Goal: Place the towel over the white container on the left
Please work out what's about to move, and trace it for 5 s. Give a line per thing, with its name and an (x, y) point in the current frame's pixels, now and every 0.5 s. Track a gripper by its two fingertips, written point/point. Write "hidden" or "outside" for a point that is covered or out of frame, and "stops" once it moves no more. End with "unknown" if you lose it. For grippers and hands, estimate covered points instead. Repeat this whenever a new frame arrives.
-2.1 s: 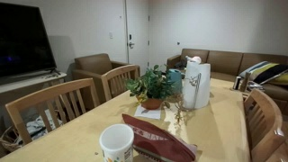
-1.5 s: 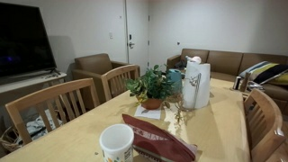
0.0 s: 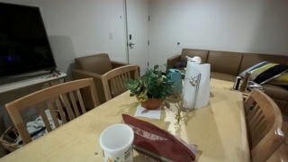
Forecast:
gripper: outside outside outside (216, 20)/(211, 21) (186, 60)/(181, 68) (175, 77)/(169, 87) (173, 88)/(165, 99) (169, 93)/(160, 103) (166, 94)/(155, 105) (162, 108)/(149, 119) (158, 114)/(144, 125)

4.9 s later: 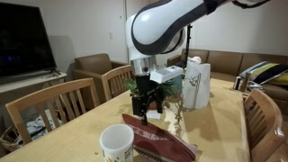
gripper: (159, 114)/(145, 124) (159, 115)/(143, 126) (160, 120)/(145, 131) (160, 123)/(145, 135) (160, 123)/(145, 136) (158, 130)/(150, 137) (156, 128)/(148, 135) (142, 117)/(125, 125) (139, 116)/(123, 123) (141, 118)/(124, 125) (143, 122)/(127, 130)

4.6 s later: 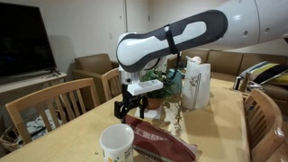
red patterned towel: (158, 140) (158, 141) (158, 141) (157, 135) (155, 130) (153, 120) (154, 121) (152, 131) (152, 137) stops
gripper: (141, 119)/(125, 126) (144, 123)/(128, 131) (141, 127)/(131, 133) (139, 127)/(138, 128) (143, 107)/(143, 107) (146, 90)/(145, 91) (147, 91)/(146, 91) (140, 106)/(139, 106) (141, 119)/(139, 120) (145, 117)/(137, 124) (146, 110)/(133, 120)

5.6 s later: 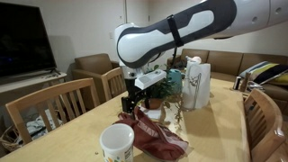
red patterned towel: (151, 135) (151, 136) (152, 136) (148, 122) (142, 114) (137, 108) (137, 115) (137, 129) (137, 133) stops
gripper: (147, 109)/(134, 119) (145, 113)/(137, 119) (141, 116)/(141, 117) (136, 97)/(135, 98) (132, 73)/(130, 73) (128, 70)/(127, 70) (133, 79)/(132, 80) (134, 101)/(133, 101) (133, 122)/(132, 123) (135, 121)/(129, 126) (138, 111)/(125, 122)

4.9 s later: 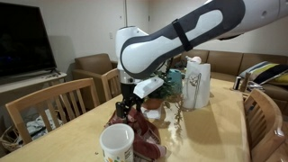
red patterned towel: (137, 135) (137, 135) (137, 135) (137, 134) (136, 132) (134, 122) (132, 115) (133, 110) (134, 106) (133, 105) (131, 94)
gripper: (138, 114)/(126, 123) (137, 111)/(123, 122) (136, 113)/(124, 123) (132, 114)/(127, 117) (128, 108)/(127, 109) (121, 86)/(120, 86) (120, 76)/(119, 77) (122, 68)/(121, 69) (126, 63)/(125, 63) (126, 66)/(125, 66) (118, 42)/(118, 42)

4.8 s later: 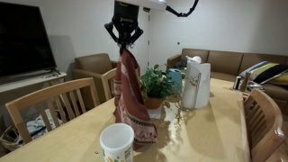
red patterned towel: (133, 100) (127, 85) (111, 82) (93, 80) (77, 79) (68, 82) (63, 86) (23, 129) (12, 128) (11, 119) (24, 99)
gripper: (122, 54)/(121, 54) (111, 26)/(110, 25) (100, 4)/(99, 4) outside outside outside outside outside outside outside outside

